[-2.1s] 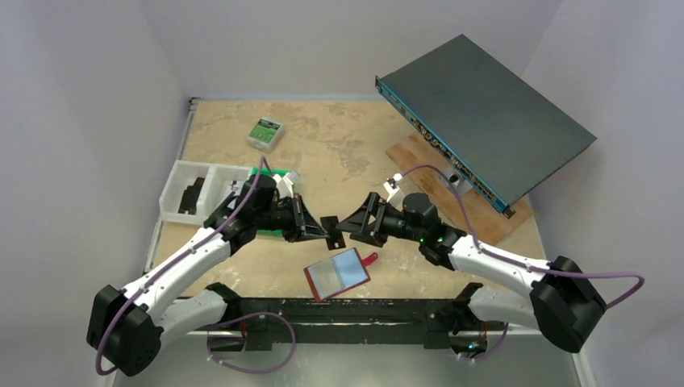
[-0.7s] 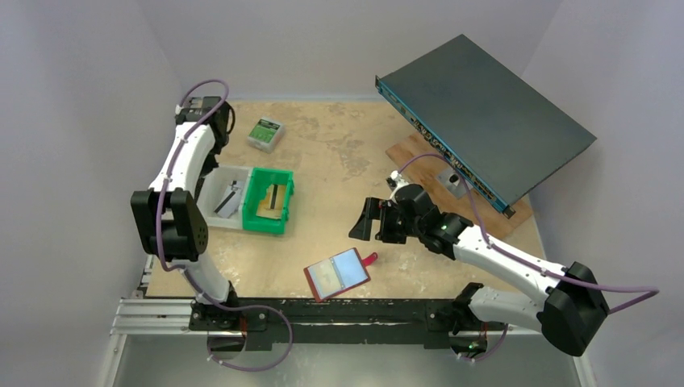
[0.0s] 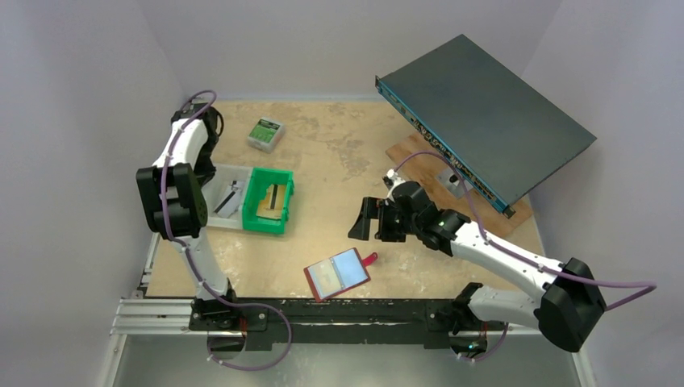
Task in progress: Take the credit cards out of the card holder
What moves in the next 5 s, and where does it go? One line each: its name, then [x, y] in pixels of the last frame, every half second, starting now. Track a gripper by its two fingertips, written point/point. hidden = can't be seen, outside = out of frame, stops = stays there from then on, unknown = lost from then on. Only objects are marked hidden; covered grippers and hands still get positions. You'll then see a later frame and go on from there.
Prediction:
robot's left gripper: [188, 191]/[196, 189] [197, 191]/[218, 183] [272, 234]/[291, 227] [285, 263]/[303, 257] [283, 268]/[301, 260] [289, 271]/[302, 265] [308, 274]/[308, 274] [319, 275]/[319, 275] [324, 272]/[324, 272] [329, 269]/[329, 269] [344, 264]/[344, 264]
robot's right gripper: [350, 234]/[374, 235] [350, 235]/[374, 236] [335, 260]/[353, 256] [323, 273]/[336, 268] [321, 278]/[334, 273] [324, 276]/[327, 275] [328, 274]/[328, 274] [333, 273]/[333, 273] [330, 266]/[334, 267] [335, 258]/[341, 258] [351, 255]/[358, 255]

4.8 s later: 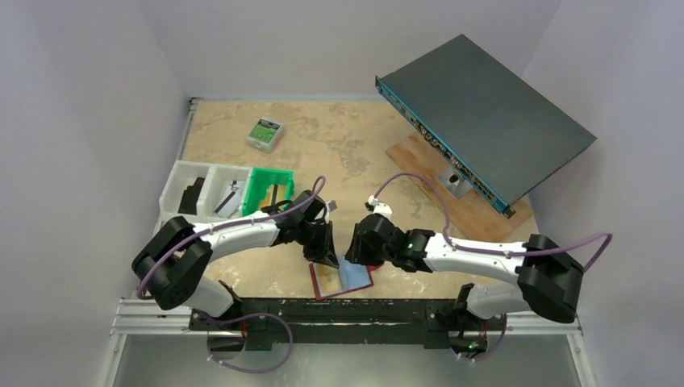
robot's left gripper: [338, 266]/[338, 266] [357, 262]/[357, 262] [361, 260]/[361, 260] [337, 251]/[338, 251] [321, 259]/[322, 259] [322, 270]/[322, 270] [321, 274]/[321, 274] [321, 274]/[321, 274] [328, 275]/[328, 275] [317, 273]/[317, 273] [316, 276]/[316, 276]
robot's right gripper: [347, 256]/[353, 257] [358, 253]/[365, 254] [356, 253]/[363, 254] [337, 258]/[340, 258] [335, 273]/[337, 273] stops

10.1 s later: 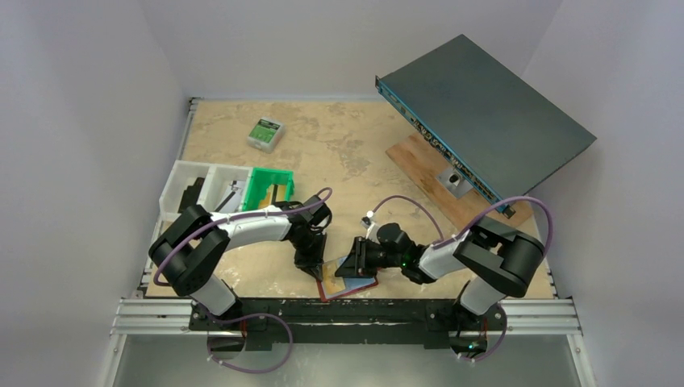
gold credit card: [333, 278] [335, 278] [337, 279] [338, 278] [339, 278] [342, 277] [345, 276] [350, 273] [352, 268] [347, 252] [340, 238]
robot's left gripper: [321, 279]/[321, 279] [322, 280]/[322, 280] [323, 280]/[323, 280] [323, 281]/[323, 281] [323, 281]/[323, 281] [323, 281]/[323, 281] [322, 281]/[322, 281] [323, 280]/[323, 280] [323, 273]/[323, 273] [320, 242]/[330, 240] [322, 235]/[331, 231]
robot's right gripper: [336, 275]/[338, 276] [339, 277]/[339, 277] [341, 277]/[342, 277] [346, 276]/[346, 277] [343, 274]/[346, 276] [345, 276]/[345, 276] [352, 272]/[352, 272] [355, 267]/[355, 267] [357, 262]/[357, 262] [354, 247]/[354, 247] [343, 233]/[343, 233]

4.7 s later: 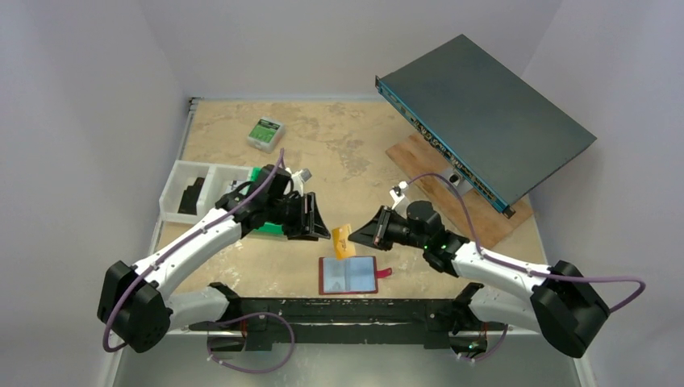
gold credit card: [343, 242] [337, 234] [330, 229] [305, 216] [280, 200] [273, 197] [274, 198] [275, 198] [275, 198] hidden hidden
robot's left gripper: [319, 238]/[329, 235] [324, 235]/[332, 231] [331, 230]/[331, 230] [299, 209]/[299, 209] [259, 191]/[259, 191] [265, 187]/[265, 187] [268, 188]/[273, 188] [272, 189]/[277, 189] [283, 229]/[287, 228] [288, 244]/[291, 243] [291, 247]/[294, 246]
robot's right gripper: [349, 238]/[349, 238] [340, 229]/[340, 229] [340, 229]/[341, 230] [337, 217]/[351, 224] [341, 222]/[357, 227] [341, 223]/[358, 228] [344, 225]/[362, 230] [334, 249]/[355, 249] [326, 270]/[349, 267] [324, 270]/[344, 266] [328, 272]/[341, 269]

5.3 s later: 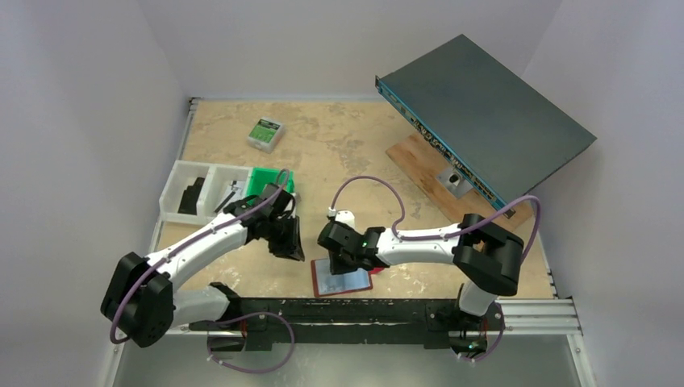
robot's left gripper: [301, 258]/[303, 258] [315, 266]/[315, 266] [323, 270]/[323, 270] [326, 270]/[326, 270] [334, 268]/[334, 268] [352, 265]/[352, 265] [345, 248]/[347, 247] [297, 259]/[298, 259] [291, 262]/[292, 262] [293, 264]/[293, 264] [299, 268]/[300, 267]
robot's right gripper: [333, 269]/[337, 268] [332, 268]/[332, 268] [330, 268]/[331, 268] [323, 259]/[334, 260] [335, 250]/[347, 251] [348, 248]/[361, 249] [347, 250]/[360, 250] [313, 271]/[328, 267] [317, 277]/[332, 272] [318, 278]/[331, 274] [328, 275]/[330, 274]

